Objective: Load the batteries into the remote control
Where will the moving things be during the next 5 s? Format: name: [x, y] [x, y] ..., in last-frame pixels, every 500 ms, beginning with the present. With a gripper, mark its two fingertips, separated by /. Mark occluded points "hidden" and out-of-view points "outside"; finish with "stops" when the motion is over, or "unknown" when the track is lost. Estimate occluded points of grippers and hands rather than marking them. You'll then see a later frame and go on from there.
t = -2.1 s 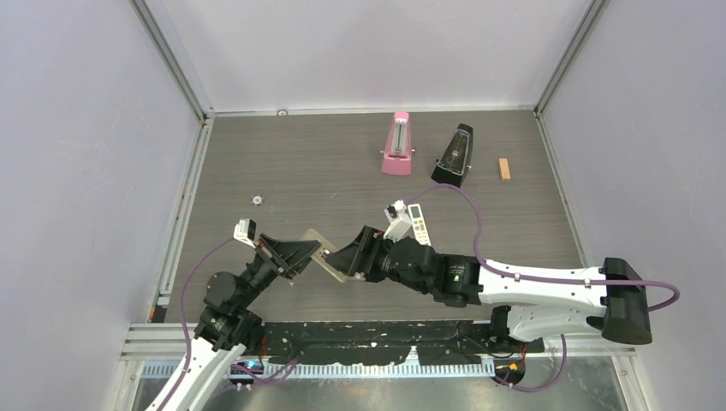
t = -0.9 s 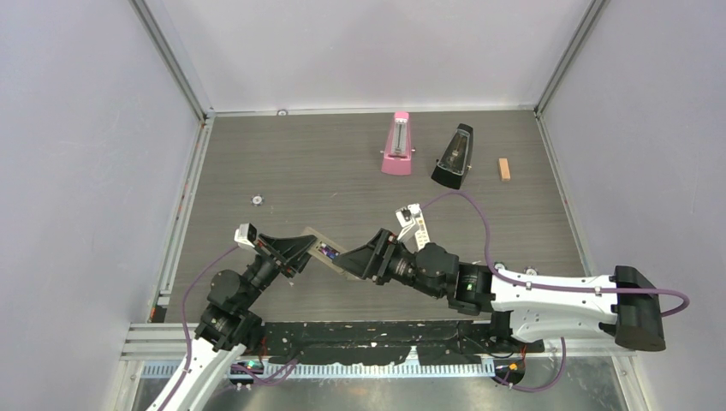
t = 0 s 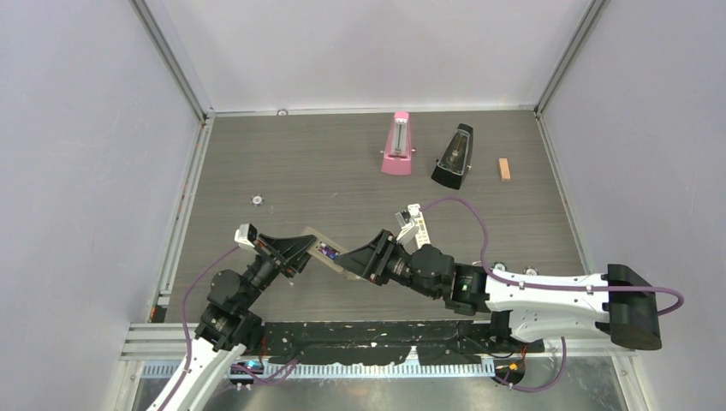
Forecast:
beige remote control: [328, 253] [328, 253] [328, 253] [327, 253] [326, 251] [326, 250] [325, 252] [324, 266] [323, 274] stops
robot's left gripper: [316, 239]/[313, 234] [316, 239]/[313, 235] [316, 239]/[313, 235] [317, 240]/[314, 236] [316, 239]/[313, 235] [315, 238]/[312, 234] [315, 240]/[313, 236] [318, 249]/[318, 247] [318, 259]/[319, 262] stops
robot's right gripper: [336, 259]/[343, 263] [336, 258]/[344, 263] [335, 257]/[342, 262] [333, 259]/[338, 263] [331, 257]/[335, 262] [330, 257]/[335, 261] [333, 254]/[348, 262] [340, 264]/[358, 262] [337, 280]/[351, 265] [331, 292]/[344, 272] [331, 288]/[338, 277]

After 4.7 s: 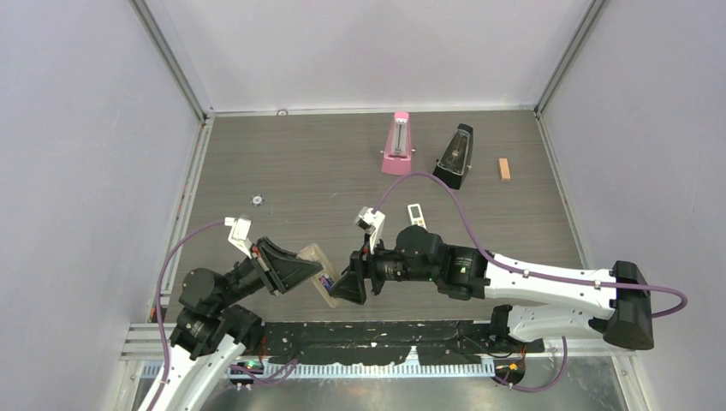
beige remote control: [321, 276] [321, 277] [323, 277] [324, 277] [324, 277] [324, 276] [324, 276] [321, 270] [319, 257] [320, 253] [346, 250]
robot's left gripper: [319, 260]/[320, 263] [320, 260]/[320, 263] [320, 261]/[320, 264] [320, 261]/[321, 264] [320, 261]/[321, 264] [320, 261]/[321, 264] [320, 260]/[321, 263] [319, 257]/[320, 259] [315, 243]/[315, 242] [312, 238]/[311, 237] [306, 249]/[307, 255]
robot's right gripper: [330, 290]/[342, 273] [329, 290]/[339, 275] [327, 278]/[342, 260] [328, 274]/[342, 259] [328, 276]/[340, 262] [329, 273]/[334, 267] [328, 275]/[345, 258] [325, 288]/[340, 270] [321, 276]/[330, 271] [318, 265]/[320, 265] [346, 263]/[349, 262]

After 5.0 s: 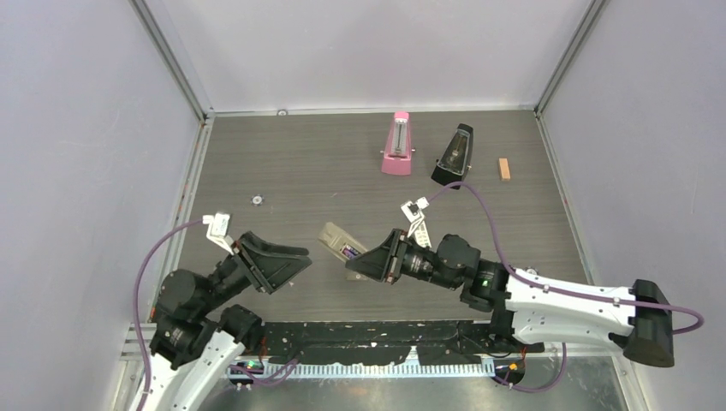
beige remote control: [347, 250] [343, 268] [339, 279] [333, 278] [306, 262] [284, 257] [279, 257] [280, 258] [282, 260] [291, 266] [334, 272]
robot's left gripper: [307, 249]/[309, 256] [322, 265]/[327, 273] [325, 275]/[327, 280] [326, 275]/[327, 278] [304, 257]/[309, 257] [272, 252]/[278, 250] [271, 254]/[277, 252] [273, 256]/[279, 253] [274, 257]/[280, 255] [283, 260]/[289, 259] [325, 268]/[329, 265]
robot's right gripper: [347, 264]/[350, 263] [351, 288]/[354, 285] [344, 296]/[346, 292] [342, 292]/[350, 284] [367, 265]/[385, 262] [338, 271]/[351, 269] [338, 278]/[348, 276] [343, 274]/[351, 273] [346, 272]/[348, 272] [353, 271]/[354, 271] [384, 254]/[385, 254]

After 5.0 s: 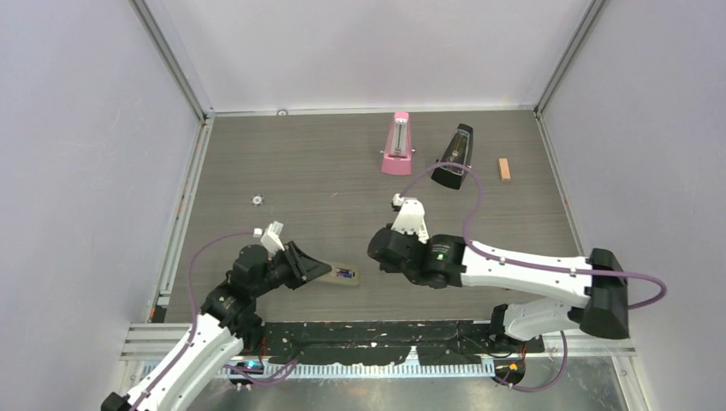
beige remote control: [334, 272] [353, 269] [352, 272] stops
beige battery cover: hidden [391, 251] hidden hidden hidden [347, 236] [326, 225] [310, 219] [307, 218] stops
robot's left gripper: [325, 268]/[328, 265] [342, 263]/[345, 260] [339, 267]/[345, 261] [320, 275]/[338, 261] [303, 261]/[321, 251] [322, 232]/[315, 233] [314, 217]/[285, 214] [310, 215]/[290, 212] [304, 216]/[292, 215] [302, 217]/[296, 216] [295, 220]/[293, 220]
robot's right gripper: [383, 254]/[384, 254] [395, 255]/[396, 255] [390, 255]/[391, 255] [385, 256]/[386, 256] [365, 257]/[366, 257] [351, 238]/[351, 238] [328, 213]/[328, 213] [310, 213]/[309, 213] [312, 210]/[312, 211] [308, 211]/[307, 211] [322, 213]/[314, 223]

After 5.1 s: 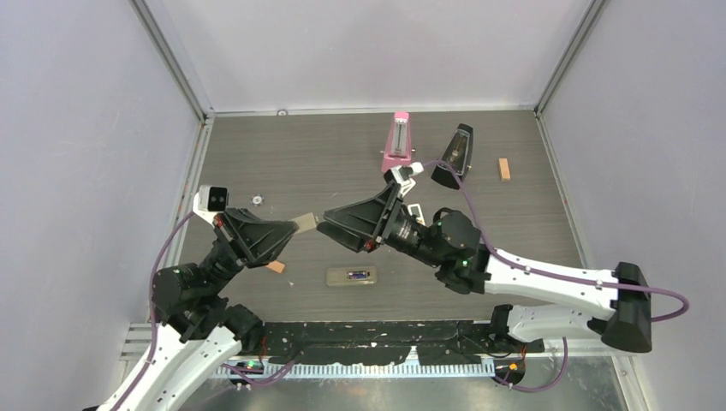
beige battery cover: [304, 224] [311, 231] [314, 236] [314, 243] [316, 245] [321, 252] [341, 254] [353, 273] stops
robot's left gripper: [296, 221]/[294, 221] [304, 230]/[303, 230] [308, 237]/[307, 237] [310, 242]/[309, 242] [310, 243]/[310, 243] [313, 247]/[313, 243] [307, 258]/[321, 251] [308, 287]/[328, 277] [313, 285]/[332, 276] stops
robot's right gripper: [325, 213]/[318, 224] [325, 223]/[338, 223] [315, 240]/[331, 236] [319, 239]/[327, 236] [319, 240]/[323, 238] [325, 246]/[327, 246] [350, 248]/[353, 248] [357, 270]/[360, 269] stops

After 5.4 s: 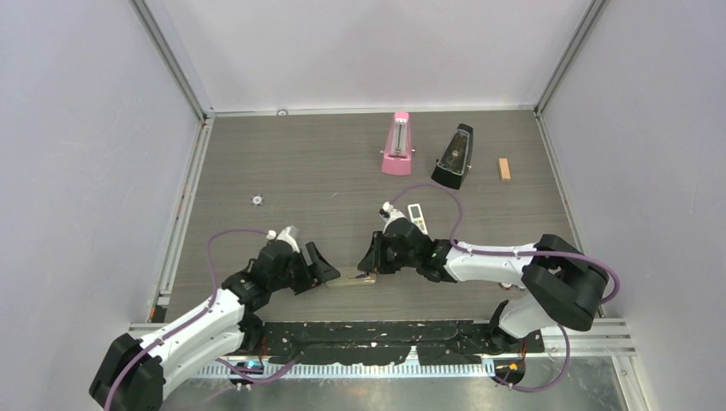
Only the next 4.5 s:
beige remote control: [351, 276] [351, 276] [351, 276] [351, 276] [351, 276] [351, 276] [351, 276] [351, 276] [353, 273] [390, 233]
robot's left gripper: [320, 282]/[338, 273] [322, 281]/[340, 272] [322, 281]/[340, 272] [322, 281]/[340, 272] [322, 280]/[340, 271] [323, 279]/[340, 271] [302, 270]/[326, 262] [272, 262]/[301, 253] [267, 265]/[296, 257] [266, 265]/[295, 257]
robot's right gripper: [360, 267]/[363, 267] [361, 268]/[365, 268] [362, 272]/[371, 272] [368, 273]/[378, 272] [366, 272]/[370, 272] [361, 273]/[363, 273] [349, 264]/[369, 256] [350, 285]/[362, 261] [354, 277]/[361, 261] [385, 241]/[401, 233]

